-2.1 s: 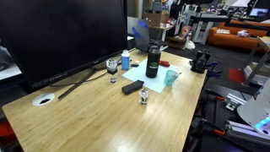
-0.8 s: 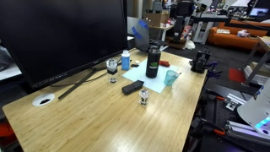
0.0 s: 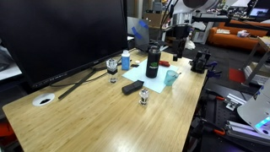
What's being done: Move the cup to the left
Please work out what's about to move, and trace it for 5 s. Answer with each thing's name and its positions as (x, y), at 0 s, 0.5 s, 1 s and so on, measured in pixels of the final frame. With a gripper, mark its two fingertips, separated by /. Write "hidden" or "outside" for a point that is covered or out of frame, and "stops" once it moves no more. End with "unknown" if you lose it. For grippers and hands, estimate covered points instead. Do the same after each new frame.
gripper: (179, 58)/(175, 61) (178, 66)/(174, 71) (173, 66)/(170, 71) (170, 68)/(166, 73) (168, 69)/(165, 74) (166, 68)/(164, 74) (165, 63)/(162, 69) (171, 69)/(169, 76) stops

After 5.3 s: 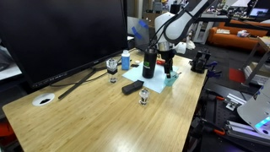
translucent teal cup: (171, 78) (171, 79) (172, 78) (175, 73) (169, 71) (167, 71) (167, 78) (166, 82) (169, 91) (170, 103) (162, 106)
gripper: (171, 71)/(169, 77) (171, 72)/(169, 77) (171, 72)/(170, 77) (174, 66)/(173, 71) (167, 63)/(167, 69) (164, 64)/(167, 70) (161, 72)/(168, 78) (160, 73)/(167, 78) (161, 83)/(171, 89) (162, 96)/(174, 103) (154, 99)/(166, 106)

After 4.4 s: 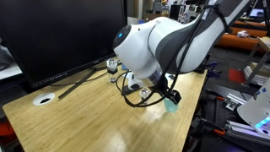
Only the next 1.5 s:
translucent teal cup: (171, 103) (163, 106) (160, 107) (160, 107)
gripper: (163, 95)/(175, 102) (154, 99)/(167, 106) (151, 99)/(166, 107) (146, 92)/(164, 102)

